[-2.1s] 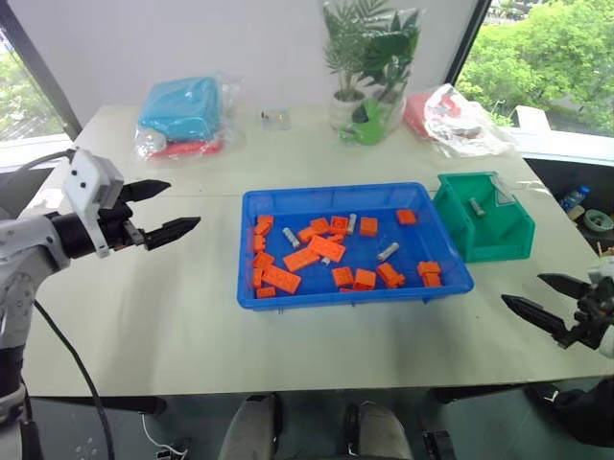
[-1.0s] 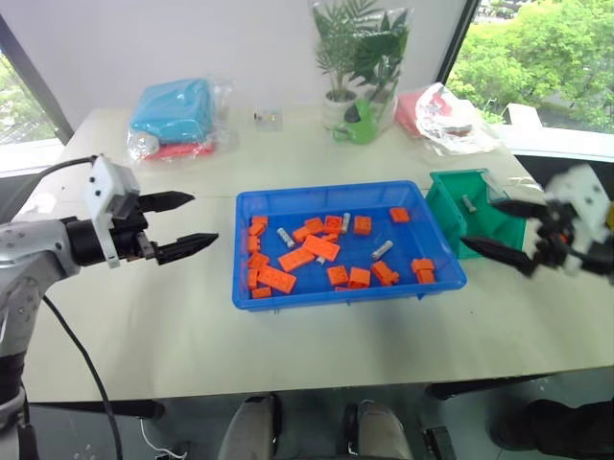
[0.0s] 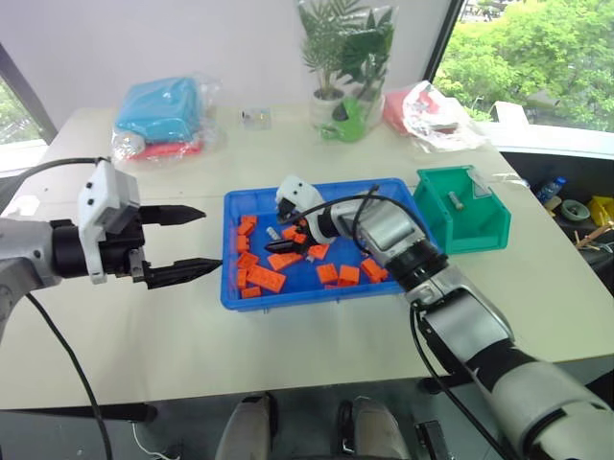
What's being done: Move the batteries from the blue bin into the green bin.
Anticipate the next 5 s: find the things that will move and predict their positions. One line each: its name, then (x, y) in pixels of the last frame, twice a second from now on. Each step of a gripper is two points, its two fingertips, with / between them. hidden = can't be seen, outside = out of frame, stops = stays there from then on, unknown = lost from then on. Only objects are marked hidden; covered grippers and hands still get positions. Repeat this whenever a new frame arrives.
grey battery: (275, 237) (272, 237) (290, 223) (381, 157) hidden hidden hidden hidden hidden hidden hidden
long orange brick: (312, 248) (312, 248) (320, 250) (334, 253) (330, 253) (333, 254) (330, 252) (301, 245) (255, 241) stops
left gripper: (206, 215)/(224, 262) (207, 212)/(225, 259) (209, 209)/(227, 254) (228, 214)/(243, 258) (241, 211)/(257, 257) (243, 219)/(258, 266) (244, 225)/(260, 273) (244, 222)/(260, 269) (244, 218)/(261, 265) (243, 217)/(260, 265) (241, 214)/(259, 261)
right gripper: (264, 248)/(278, 219) (261, 253)/(269, 231) (285, 227)/(290, 219) (387, 169)/(399, 161) (428, 203)/(453, 191) (368, 239)/(386, 216) (316, 265)/(327, 236) (289, 253)/(299, 234) (262, 255)/(272, 230) (310, 255)/(319, 226) (311, 261)/(311, 226)

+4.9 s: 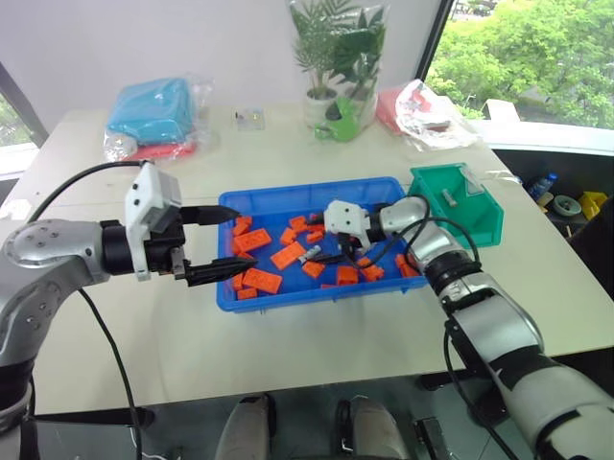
grey battery: (310, 254) (310, 254) (310, 254) (306, 256) (361, 230) (450, 195) hidden hidden hidden hidden hidden
right gripper: (306, 260)/(307, 223) (333, 266)/(325, 235) (324, 261)/(326, 225) (311, 260)/(313, 245) (359, 235)/(369, 224) (441, 198)/(461, 188) (368, 218)/(388, 194) (334, 223)/(353, 197) (325, 235)/(338, 206) (321, 233)/(334, 209) (324, 231)/(335, 210)

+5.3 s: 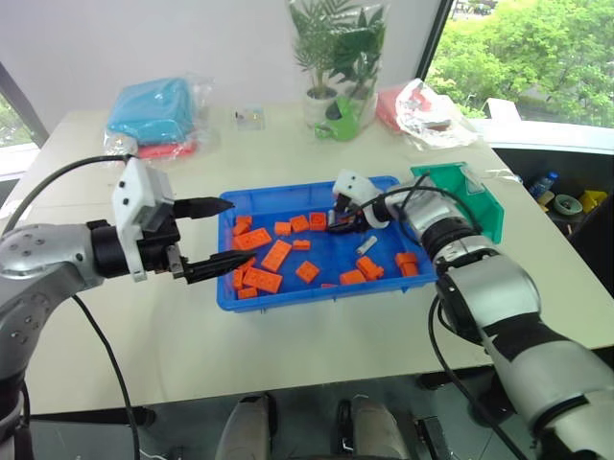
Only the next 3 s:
grey battery: (331, 218) (425, 213) (461, 227) (467, 229) stops
grey battery: (366, 245) (368, 245) (366, 245) (369, 246) (372, 247) (416, 224) (460, 223)
left gripper: (235, 204)/(257, 253) (251, 205)/(271, 252) (259, 206)/(277, 253) (261, 207)/(279, 253) (262, 208)/(281, 254) (264, 205)/(283, 251) (267, 200)/(285, 246)
right gripper: (325, 230)/(335, 211) (417, 191)/(434, 169) (418, 189)/(450, 165) (389, 215)/(416, 192) (361, 248)/(379, 228) (401, 225)/(418, 207) (437, 197)/(465, 172)

